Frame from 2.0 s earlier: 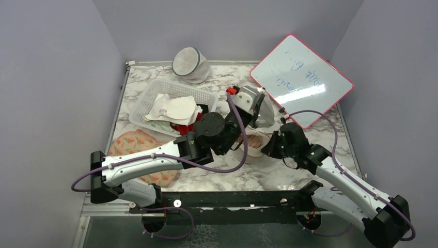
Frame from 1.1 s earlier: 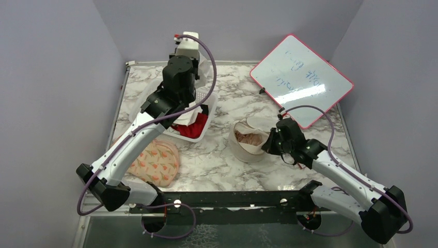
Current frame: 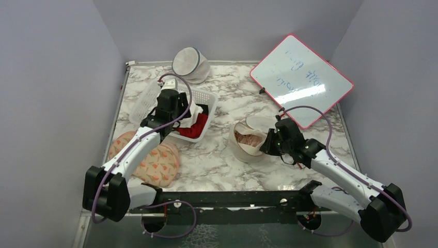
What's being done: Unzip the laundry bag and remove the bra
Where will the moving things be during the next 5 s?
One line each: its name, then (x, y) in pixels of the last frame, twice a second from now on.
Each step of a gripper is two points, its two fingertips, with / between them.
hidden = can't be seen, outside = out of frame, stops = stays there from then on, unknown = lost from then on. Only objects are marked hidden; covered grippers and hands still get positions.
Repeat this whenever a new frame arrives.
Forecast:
pink bra: (249, 140) (250, 144) hidden hidden hidden (249, 138) (251, 139) (253, 139) (256, 140) (257, 141) (253, 129)
robot's left gripper: (175, 110)/(187, 108) (186, 105)/(203, 104) (247, 139)/(256, 147) (246, 142)/(256, 149) (250, 144)/(258, 150) (256, 146)/(261, 150) (257, 138)/(266, 143) (257, 142)/(260, 143) (258, 133)/(260, 134) (261, 142)/(263, 143) (265, 116)/(267, 118)
robot's right gripper: (261, 148)/(264, 149) (257, 157)/(262, 158) (256, 162)/(260, 163) (257, 149)/(268, 153) (268, 150)/(269, 151) (268, 149)/(268, 149) (267, 151)/(267, 151) (266, 152)/(267, 153) (263, 152)/(264, 153) (264, 151)/(265, 151) (265, 149)/(266, 150)

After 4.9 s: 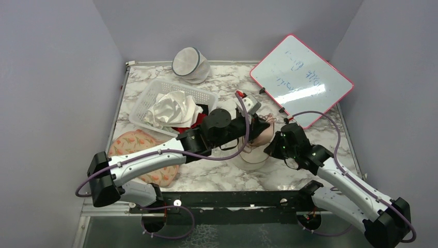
pink bra: (262, 134) (214, 109) (195, 104) (186, 107) (186, 108) (187, 110) stops
robot's left gripper: (268, 122)/(270, 124) (218, 92)/(220, 93) (195, 87)/(197, 87) (195, 109)/(197, 109) (193, 106)/(203, 111) (184, 99)/(205, 107) stops
robot's right gripper: (265, 150)/(266, 150) (265, 149)/(266, 150) (265, 150)/(266, 150) (264, 151)/(265, 151) (262, 153)/(263, 154) (250, 153)/(259, 155) (260, 132)/(279, 135) (274, 125)/(291, 136) (275, 139)/(284, 148) (272, 143)/(275, 146) (279, 126)/(279, 125)

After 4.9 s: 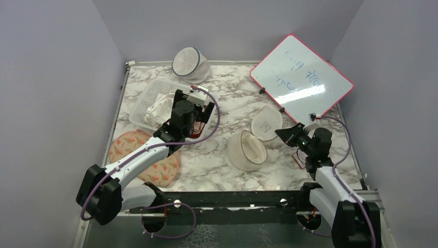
round mesh laundry bag: (253, 142) (251, 139) (250, 138) (249, 140) (249, 142) (249, 144) (249, 145) (250, 145) (250, 150) (249, 153) (248, 154)
robot's left gripper: (185, 97)/(207, 106) (187, 98)/(209, 107) (231, 94)/(245, 107) (250, 122)/(263, 111) (254, 120)/(264, 104) (256, 121)/(260, 115) (255, 118)/(256, 117) (249, 133)/(250, 132) (244, 145)/(245, 145) (236, 155)/(238, 154) (222, 155)/(234, 151)
robot's right gripper: (276, 130)/(277, 131) (277, 126)/(277, 125) (269, 131)/(270, 131) (268, 133)/(268, 132) (266, 134)/(267, 134) (266, 135)/(266, 134) (267, 129)/(279, 118) (282, 121)/(298, 113) (279, 122)/(294, 116) (267, 126)/(282, 124) (258, 137)/(271, 136)

